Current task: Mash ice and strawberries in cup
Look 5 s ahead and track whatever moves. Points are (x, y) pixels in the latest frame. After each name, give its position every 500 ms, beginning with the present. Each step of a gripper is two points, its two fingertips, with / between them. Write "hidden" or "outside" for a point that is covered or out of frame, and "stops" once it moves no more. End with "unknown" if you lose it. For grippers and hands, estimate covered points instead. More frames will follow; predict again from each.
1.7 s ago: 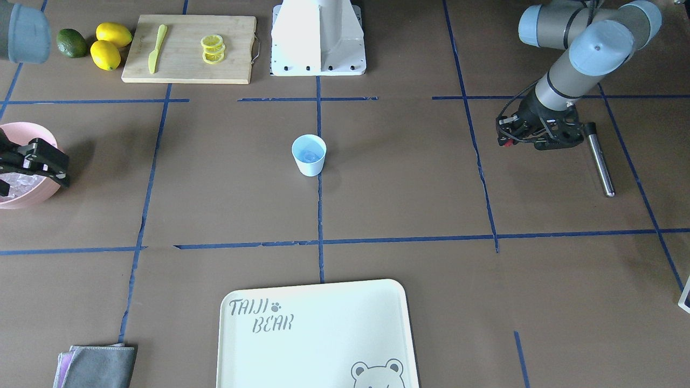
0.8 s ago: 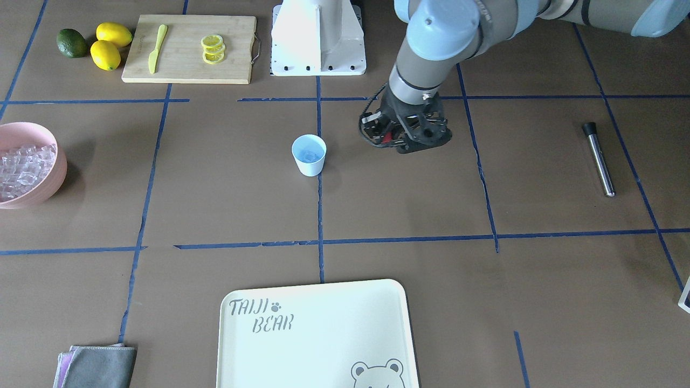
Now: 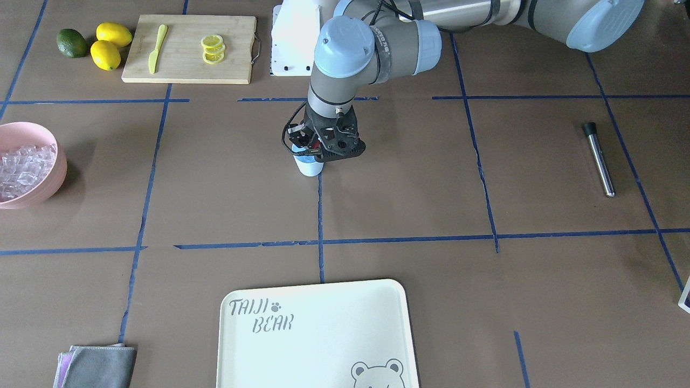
red strawberry: (316, 148) (315, 155) (313, 161) stops
robot's left gripper: (320, 149)/(308, 151) (315, 145)/(303, 146) (327, 142)/(293, 146) (375, 152)/(334, 155) (483, 160)/(440, 157) (582, 157)/(540, 153) (616, 146)/(577, 144) (622, 158)/(587, 157) (616, 175)/(583, 176) stops

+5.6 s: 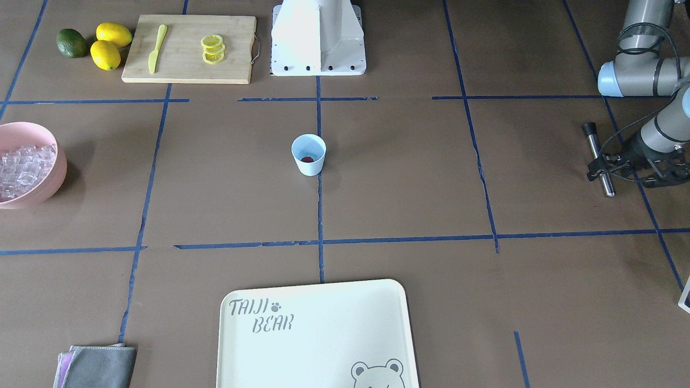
steel muddler with black tip: (599, 158) (597, 158) (566, 152) (515, 143) (452, 132) (369, 118) (357, 128) (353, 121) (343, 119) (327, 123) (310, 128)
robot's left gripper: (620, 175)/(588, 178) (607, 178)/(596, 179) (595, 173)/(584, 173) (544, 164)/(530, 160) (446, 141)/(431, 135) (375, 131)/(361, 122) (361, 138)/(348, 128) (358, 118)/(345, 110) (339, 112)/(326, 104) (319, 123)/(306, 114) (311, 128)/(299, 120)

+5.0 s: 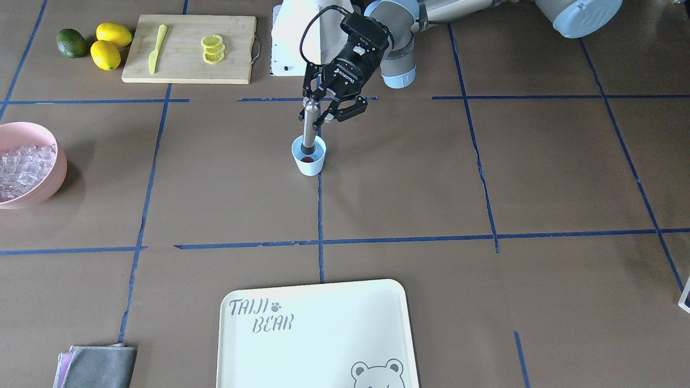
steel muddler with black tip: (309, 128) (309, 135) (311, 141) (312, 137) (312, 129) (326, 128) (382, 145) (437, 161) (486, 168) (529, 166) (572, 164)
robot's left gripper: (311, 128)/(299, 120) (310, 132)/(298, 124) (312, 139)/(300, 131) (312, 142)/(301, 135) (310, 133)/(298, 125) (317, 128)/(303, 118) (358, 165)/(344, 155) (438, 195)/(425, 189) (506, 192)/(495, 191) (547, 193)/(536, 193) (580, 186)/(569, 187)

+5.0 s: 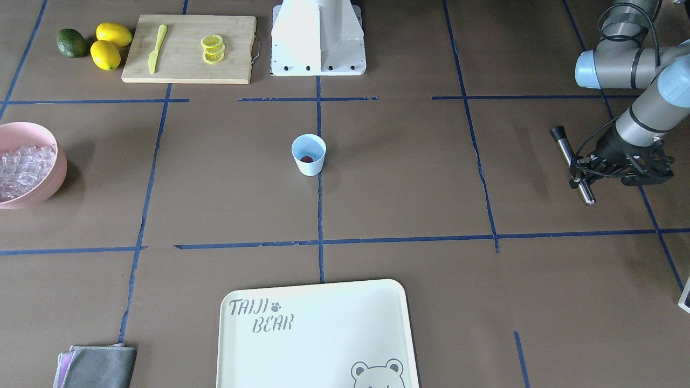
steel muddler with black tip: (572, 164) (592, 163) (611, 163) (613, 165) (609, 167) stops
robot's left gripper: (580, 186)/(570, 187) (600, 187)/(589, 187) (621, 185)/(610, 185) (625, 183)/(612, 184) (641, 179)/(605, 181) outside/(649, 172) outside outside outside outside outside

